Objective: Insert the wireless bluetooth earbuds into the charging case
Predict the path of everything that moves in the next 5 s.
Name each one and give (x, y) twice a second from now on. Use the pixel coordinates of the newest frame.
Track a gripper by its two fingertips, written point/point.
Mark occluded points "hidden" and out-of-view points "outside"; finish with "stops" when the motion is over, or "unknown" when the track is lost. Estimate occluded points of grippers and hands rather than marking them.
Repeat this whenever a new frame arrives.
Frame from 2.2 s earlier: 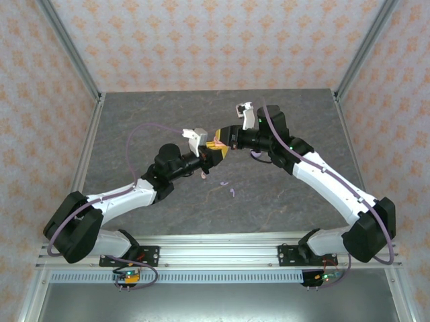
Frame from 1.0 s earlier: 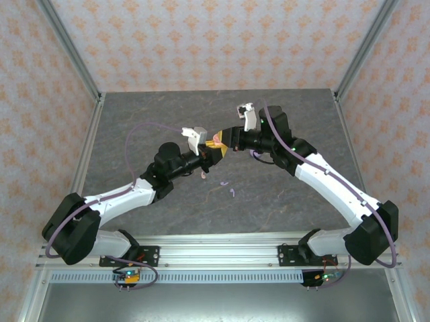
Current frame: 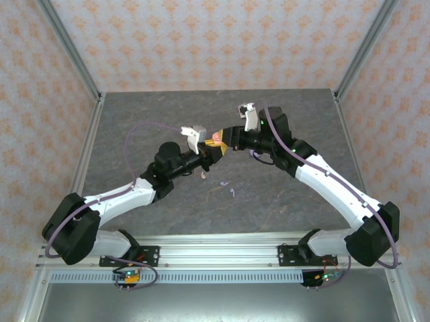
pink charging case: (217, 139) (217, 138) (218, 138) (215, 145) (207, 148) (203, 149) stops
pink earbud: (218, 140) (218, 140) (220, 139) hidden hidden hidden (241, 166) stops
robot's left gripper: (222, 143)/(225, 144) (223, 141)/(225, 143) (224, 142)/(227, 144) (215, 150)/(218, 152) (206, 151)/(210, 153) (202, 156)/(205, 157) stops
robot's right gripper: (220, 133)/(223, 133) (220, 134)/(223, 133) (221, 133)/(224, 133) (230, 137)/(234, 137) (237, 160)/(240, 160) (240, 164)/(244, 165) (237, 162)/(247, 162) (237, 164)/(245, 163) stops

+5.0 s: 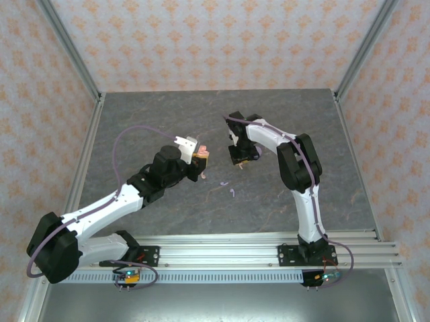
pink charging case: (202, 151) (202, 151) (202, 151) (202, 151) (204, 151) (210, 151) (216, 149) (220, 145) (223, 143) stops
pink earbud: (241, 166) (241, 166) (241, 166) (241, 166) (240, 161) (238, 150) (235, 138) (224, 140) stops
robot's left gripper: (202, 156)/(205, 158) (202, 156)/(205, 158) (202, 156)/(205, 158) (202, 156)/(205, 158) (203, 158)/(207, 160) (212, 159)/(215, 160) (216, 154)/(219, 155) (222, 150)/(225, 151) (225, 148)/(227, 149) (227, 146)/(229, 148) (227, 145)/(229, 147)
robot's right gripper: (237, 164)/(243, 162) (237, 164)/(243, 162) (237, 165)/(243, 163) (239, 164)/(243, 163) (241, 164)/(245, 164) (240, 153)/(243, 154) (236, 133)/(239, 134) (224, 134)/(227, 134) (226, 131)/(229, 131) (225, 131)/(228, 131) (224, 134)/(227, 134)

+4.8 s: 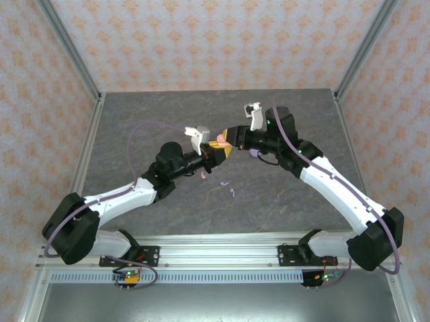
pink charging case: (223, 141) (223, 141) (222, 142) (222, 142) (223, 142) (224, 142) (224, 142) (213, 146) (200, 151) (184, 158) (180, 160)
pink earbud: (222, 140) (222, 140) (223, 142) (223, 142) (223, 142) (224, 142) hidden hidden (199, 151) (183, 158) (180, 160)
robot's left gripper: (227, 145)/(229, 147) (227, 145)/(230, 147) (225, 147)/(228, 149) (226, 146)/(228, 149) (226, 146)/(228, 149) (227, 147)/(229, 149) (225, 146)/(228, 149) (219, 150)/(222, 152) (200, 155)/(204, 157) (184, 162)/(188, 164) (179, 163)/(183, 165)
robot's right gripper: (224, 133)/(228, 133) (224, 135)/(228, 135) (226, 137)/(229, 137) (225, 139)/(228, 139) (223, 141)/(229, 140) (222, 142)/(229, 141) (219, 145)/(226, 143) (232, 136)/(241, 135) (234, 151)/(243, 151) (213, 172)/(221, 171) (197, 172)/(206, 170)

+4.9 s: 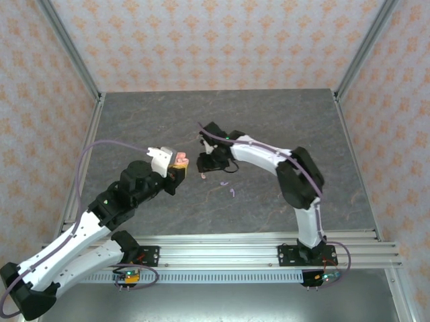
pink earbud: (204, 175) (204, 175) (204, 175) (204, 175) (205, 176) (236, 166) (237, 166) (237, 166) (237, 166) (237, 168) hidden
robot's right gripper: (202, 170)/(211, 169) (198, 175)/(206, 173) (199, 176)/(207, 174) (201, 177)/(207, 175) (207, 174)/(210, 173) (235, 167)/(240, 166) (231, 164)/(239, 163) (231, 157)/(232, 157) (236, 160)/(237, 160) (242, 166)/(243, 165) (243, 172)/(245, 172)

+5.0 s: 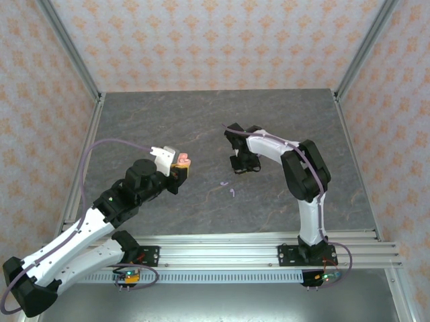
pink charging case: (183, 160) (184, 161) (184, 161) (184, 161) (184, 161) (191, 161) (200, 160) (210, 158) (221, 156) (228, 154) (229, 151)
pink earbud: (182, 160) (183, 161) (183, 161) (183, 161) (183, 161) (190, 161) (199, 160) (209, 158) (219, 156) (226, 153) (226, 151)
pink earbud: hidden (238, 170) (238, 170) (238, 170) (238, 170) (240, 167) (241, 163) (239, 157) (234, 150) (230, 146) (229, 148)
robot's left gripper: (183, 164)/(187, 166) (184, 165)/(188, 167) (184, 165)/(188, 167) (184, 165)/(188, 167) (184, 165)/(188, 167) (186, 165)/(190, 167) (197, 165)/(200, 166) (211, 164)/(214, 165) (222, 163)/(224, 164) (231, 157)/(233, 158) (232, 154)/(234, 156)
robot's right gripper: (243, 172)/(245, 172) (237, 168)/(244, 166) (233, 168)/(241, 165) (233, 170)/(240, 167) (234, 170)/(240, 168) (235, 170)/(239, 169) (240, 166)/(244, 166) (236, 149)/(240, 150) (235, 143)/(238, 143) (229, 143)/(232, 143) (229, 143)/(232, 143)

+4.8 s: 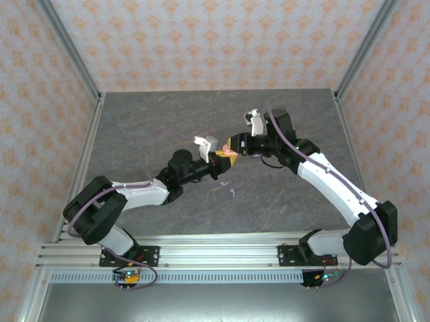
pink charging case: (229, 152) (229, 151) (229, 151) (228, 151) (228, 150) (228, 149) (228, 149) (227, 150) (225, 152) (212, 155) (202, 158)
pink earbud: (226, 151) (226, 151) (226, 150) (226, 150) (226, 150) (226, 149) (226, 149) (225, 150) (223, 152) (211, 155) (200, 158)
pink earbud: (229, 148) (229, 148) (228, 148) (228, 148) (229, 148) (229, 149) (230, 149) (243, 162) (276, 165) (281, 164) (281, 164)
robot's left gripper: (232, 154)/(234, 156) (232, 154)/(234, 156) (232, 153)/(234, 155) (231, 154)/(234, 156) (232, 153)/(234, 155) (232, 153)/(234, 155) (232, 152)/(234, 154) (230, 154)/(232, 157) (226, 156)/(229, 158) (211, 158)/(214, 160) (201, 162)/(204, 164)
robot's right gripper: (229, 143)/(232, 143) (229, 142)/(232, 142) (228, 143)/(232, 143) (228, 143)/(232, 143) (229, 143)/(232, 143) (230, 145)/(234, 145) (230, 146)/(236, 146) (231, 148)/(240, 147) (241, 144)/(250, 145) (275, 153)/(285, 156) (278, 158)/(286, 160)

